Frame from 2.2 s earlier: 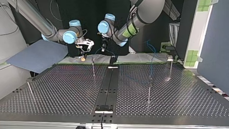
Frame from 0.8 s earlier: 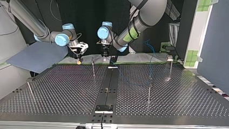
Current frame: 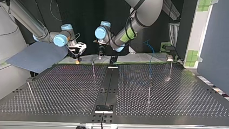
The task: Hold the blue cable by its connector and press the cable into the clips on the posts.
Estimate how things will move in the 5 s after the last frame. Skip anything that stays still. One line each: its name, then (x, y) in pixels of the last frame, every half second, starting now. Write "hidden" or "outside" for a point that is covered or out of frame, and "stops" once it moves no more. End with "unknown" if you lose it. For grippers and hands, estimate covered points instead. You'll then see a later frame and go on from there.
robot's left gripper: (100, 59) (98, 62) (98, 61) (96, 59) (97, 63) (96, 60) (97, 58) (100, 59) (102, 62) (102, 63) (100, 65)
robot's right gripper: (79, 60) (76, 61) (76, 61) (73, 61) (73, 61) (73, 61) stops

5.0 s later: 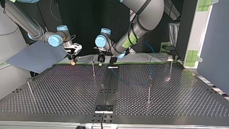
robot's left gripper: (100, 65) (98, 65) (99, 67) (99, 72) (100, 73) (101, 74) (103, 71) (103, 66) (101, 58) (95, 55) (95, 56)
robot's right gripper: (75, 61) (75, 61) (74, 62) (72, 65) (71, 67) (72, 66) (72, 66) (73, 65) stops

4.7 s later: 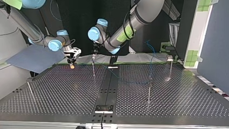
blue cable: (130, 83) (130, 83) (130, 83) (130, 83) (130, 83) (130, 83) (130, 83) (130, 82) (128, 79) (127, 76) (127, 76)
robot's left gripper: (95, 56) (95, 56) (96, 55) (99, 58) (101, 57) (103, 50) (106, 43) (112, 37) (119, 32) (125, 26) (126, 25)
robot's right gripper: (74, 65) (74, 65) (74, 65) (73, 65) (74, 65) (74, 65) (73, 65) (72, 64) (67, 68) (64, 70) (65, 70)

